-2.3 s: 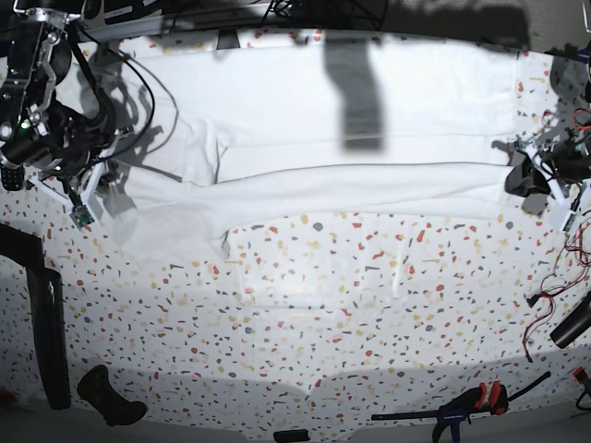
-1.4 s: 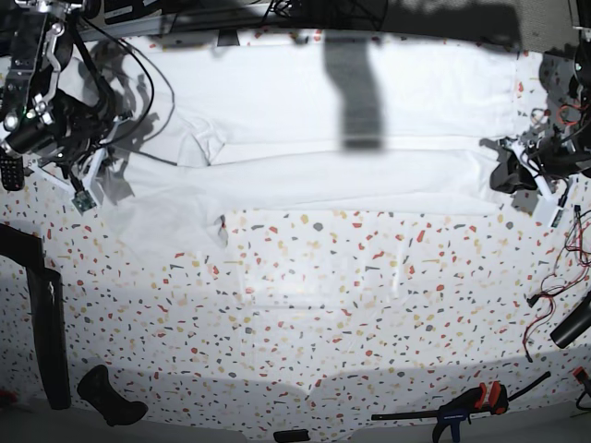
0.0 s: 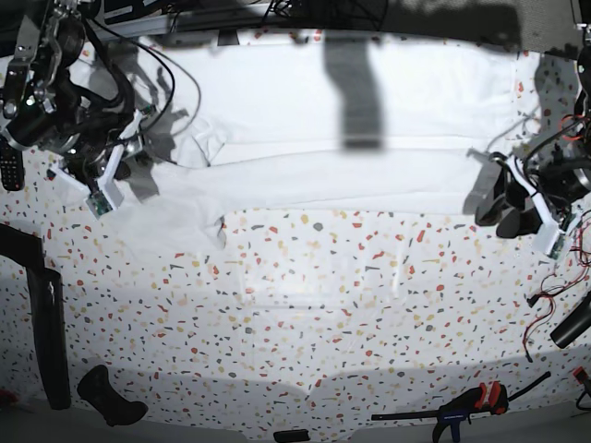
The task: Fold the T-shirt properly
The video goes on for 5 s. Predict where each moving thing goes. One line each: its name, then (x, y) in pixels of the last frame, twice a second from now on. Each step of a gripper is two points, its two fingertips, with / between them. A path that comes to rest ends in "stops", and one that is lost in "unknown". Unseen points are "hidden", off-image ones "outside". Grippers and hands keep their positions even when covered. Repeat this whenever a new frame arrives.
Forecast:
white T-shirt: (274, 138) (274, 138) (274, 138) (274, 138) (274, 138) (276, 136) (277, 135) (283, 129) stops
robot's left gripper: (491, 227)/(473, 214) (490, 226)/(472, 213) (491, 226)/(473, 213) (493, 226)/(475, 215) (493, 226)/(475, 215) (493, 223)/(474, 211) (493, 223)/(474, 211) (493, 223)/(474, 211) (493, 223)/(474, 211) (493, 219)/(475, 207) (509, 223)/(490, 212)
robot's right gripper: (156, 180)/(135, 194) (130, 272)/(108, 276) (109, 277)/(92, 276) (130, 261)/(114, 257) (143, 259)/(143, 259) (140, 298)/(139, 298) (147, 232)/(146, 233) (130, 169)/(129, 170) (130, 134)/(129, 134) (119, 133)/(118, 133) (115, 149)/(114, 149)

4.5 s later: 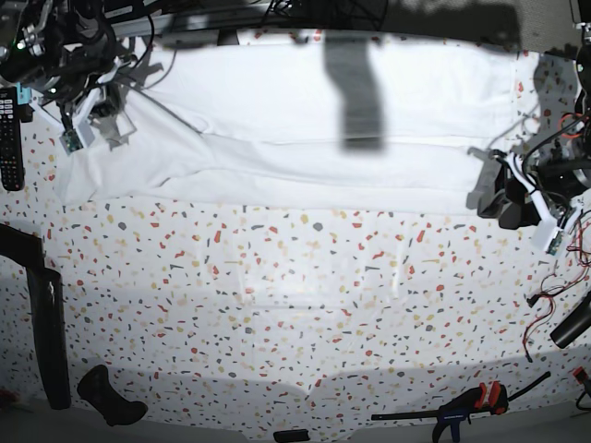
robot's left gripper: (493, 219)/(475, 207) (509, 223)/(490, 212) (506, 207)/(488, 200) (505, 204)/(488, 197) (507, 201)/(489, 194) (493, 194)/(476, 188) (491, 189)/(476, 183) (485, 191)/(473, 187) (482, 189)/(470, 184) (474, 172)/(466, 167) (492, 167)/(485, 163)
robot's right gripper: (119, 133)/(118, 133) (115, 149)/(114, 149) (119, 148)/(118, 148) (119, 147)/(118, 147) (119, 147)/(118, 147) (119, 147)/(118, 147) (119, 146)/(118, 146) (119, 145)/(118, 146) (119, 145)/(118, 146) (119, 145)/(118, 146) (124, 141)/(112, 146)

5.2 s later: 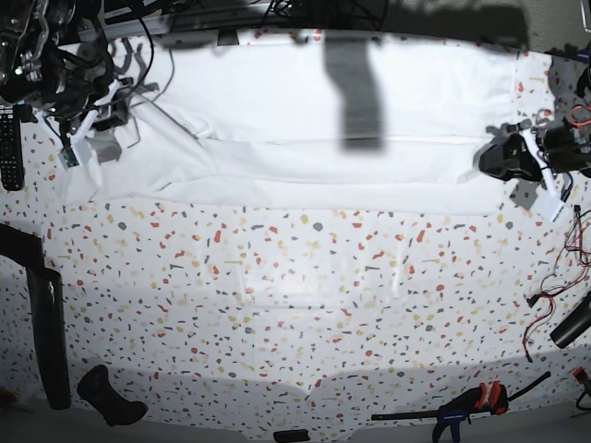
robot's left gripper: (486, 168)/(479, 163) (492, 178)/(485, 174) (487, 176)/(485, 175) (490, 164)/(489, 164) (484, 148)/(483, 147) (512, 134)/(512, 133) (501, 102)/(500, 101) stops
robot's right gripper: (124, 141)/(113, 146) (124, 141)/(112, 146) (124, 141)/(112, 146) (124, 141)/(112, 146) (124, 141)/(112, 146) (122, 154)/(110, 159) (130, 138)/(100, 150) (142, 132)/(113, 152) (165, 242)/(133, 266) (243, 199)/(224, 233) (246, 158)/(231, 190)

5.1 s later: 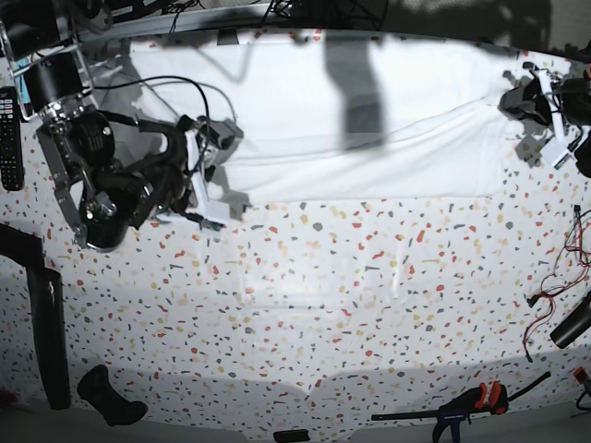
white T-shirt: (284, 122) (284, 122) (287, 121) (293, 118) (295, 117) (295, 117) (295, 117) (295, 117) (295, 117) (295, 121) (289, 138)
robot's left gripper: (501, 103)/(500, 102) (501, 103)/(500, 102) (502, 103)/(501, 102) (521, 115)/(520, 114) (517, 115)/(517, 115) (517, 115)/(517, 115) (531, 120)/(512, 99) (487, 177)/(463, 162) (473, 162)/(448, 149) (468, 150)/(445, 141) (454, 171)/(432, 162)
robot's right gripper: (238, 150)/(223, 182) (256, 108)/(246, 141) (190, 54)/(185, 91) (225, 167)/(207, 204) (242, 152)/(219, 182) (152, 107)/(133, 138) (151, 128)/(132, 160) (208, 193)/(179, 218) (210, 161)/(178, 180) (211, 151)/(180, 167) (210, 163)/(180, 176)

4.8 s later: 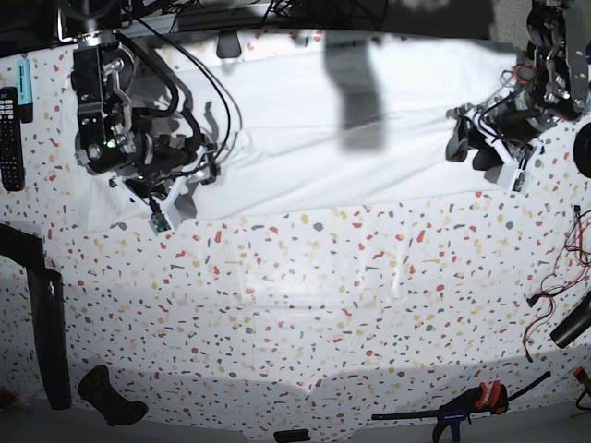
white T-shirt: (292, 132) (284, 148) (286, 151) (287, 150) (285, 159) (281, 192) (281, 201) (285, 200) (288, 185) (290, 180) (294, 191)
robot's left gripper: (471, 154)/(448, 145) (444, 204)/(421, 194) (454, 225)/(430, 213) (472, 187)/(448, 172) (445, 169)/(421, 157) (444, 196)/(420, 185) (449, 205)/(425, 193) (471, 203)/(448, 191) (474, 202)/(452, 189) stops
robot's right gripper: (207, 163)/(177, 176) (216, 166)/(185, 179) (214, 168)/(184, 180) (214, 167)/(183, 180) (214, 171)/(183, 182) (218, 220)/(187, 226) (218, 216)/(188, 222) (202, 207)/(173, 215) (211, 203)/(182, 218) (199, 177)/(169, 195) (197, 201)/(167, 215)

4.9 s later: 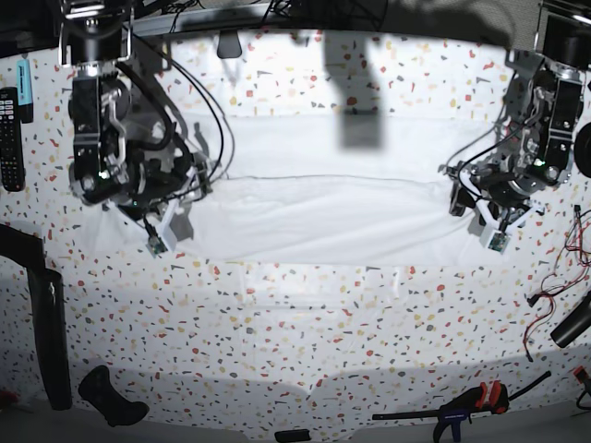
white T-shirt: (294, 190) (296, 193) (301, 196) (309, 196) stops
robot's left gripper: (476, 199)/(453, 187) (479, 206)/(456, 193) (490, 238)/(466, 224) (563, 257)/(538, 247) (547, 253)/(514, 236) (551, 265)/(522, 258) (553, 221)/(532, 222) (540, 203)/(517, 204) (521, 193)/(504, 199) (512, 196)/(510, 197) (499, 217)/(498, 217)
robot's right gripper: (198, 190)/(169, 204) (200, 259)/(168, 278) (202, 275)/(168, 295) (152, 256)/(118, 270) (125, 212)/(93, 223) (133, 163)/(99, 181) (151, 97)/(116, 121) (157, 74)/(122, 100) stops

